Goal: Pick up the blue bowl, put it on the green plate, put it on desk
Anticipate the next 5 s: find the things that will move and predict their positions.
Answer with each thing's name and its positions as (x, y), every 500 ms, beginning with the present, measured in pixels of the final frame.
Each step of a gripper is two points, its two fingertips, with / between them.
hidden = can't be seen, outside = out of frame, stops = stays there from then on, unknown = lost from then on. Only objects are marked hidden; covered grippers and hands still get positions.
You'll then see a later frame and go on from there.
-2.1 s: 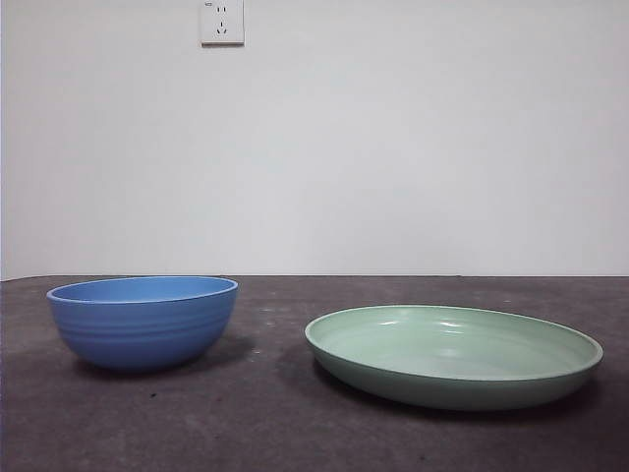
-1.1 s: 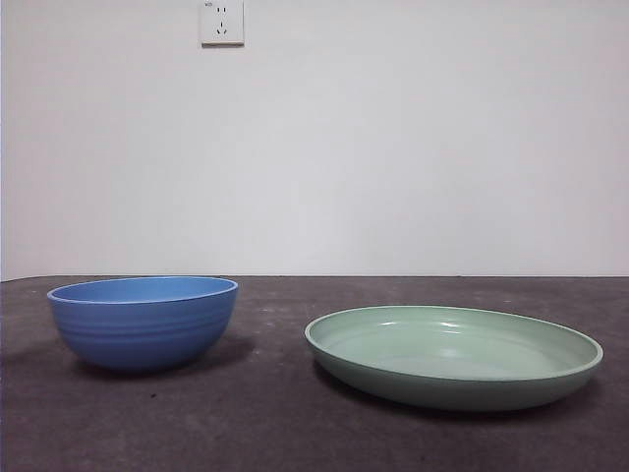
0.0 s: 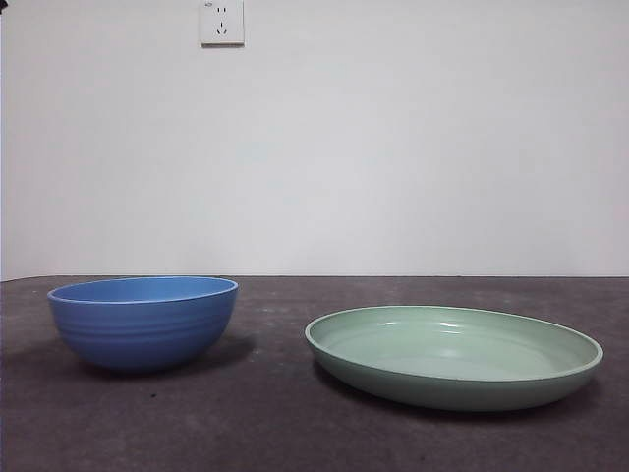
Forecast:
blue bowl: (143, 324) (143, 324) (143, 324) (143, 324) (143, 324) (143, 322) (183, 244) (355, 149) (447, 271) (451, 316) (443, 323)
left gripper: outside outside (0, 79)/(40, 26) (9, 162)/(72, 112) (23, 295)/(123, 249) (49, 331)/(92, 314) (101, 236)/(115, 231) (267, 163)/(279, 155) (353, 260)/(366, 257) (355, 297)/(389, 291) (337, 278)/(417, 265)

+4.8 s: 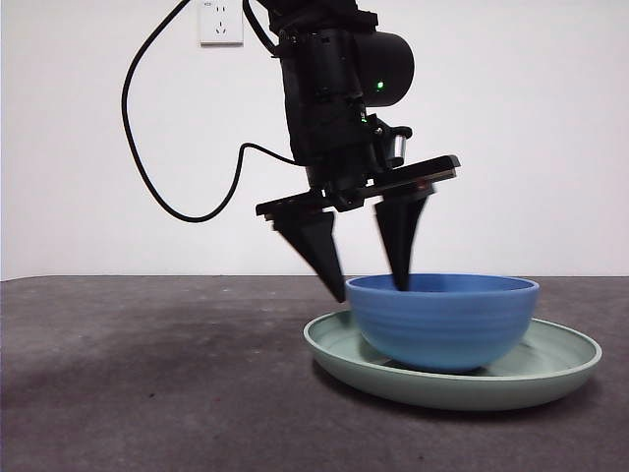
blue bowl: (442, 324) (444, 323) (444, 323) (444, 323) (444, 323) (444, 323) (444, 323) (442, 323) (441, 324) (417, 294) (330, 246)
green plate: (453, 357) (453, 357) (453, 357) (453, 357) (453, 357) (453, 357) (453, 357) (450, 358) (449, 358) (424, 326) (332, 276)
left gripper: (342, 301)/(403, 291) (325, 225)/(421, 205) (296, 81)/(386, 36) outside outside outside outside outside outside outside outside
right gripper: outside outside outside outside outside (612, 135)/(627, 157) (559, 293)/(621, 312) (550, 329)/(580, 338) (545, 351)/(556, 354) (521, 320)/(530, 323) (432, 272)/(441, 275)

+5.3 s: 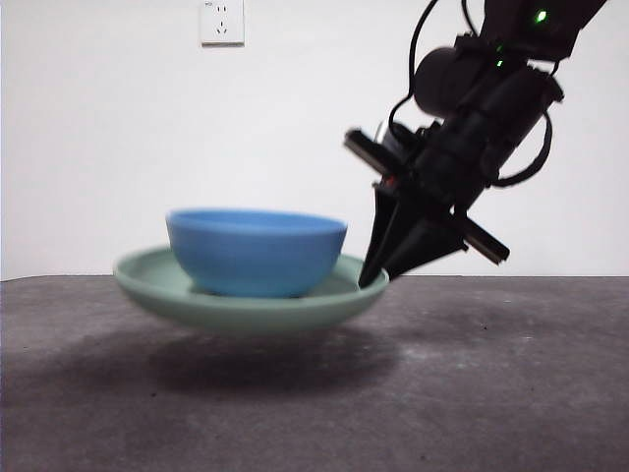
blue bowl: (255, 255) (268, 299) (271, 312) stops
green plate: (251, 288) (266, 332) (269, 343) stops
right gripper: (362, 287)/(371, 290) (375, 322)/(385, 324) (401, 278)/(442, 292) outside outside outside outside outside outside outside outside

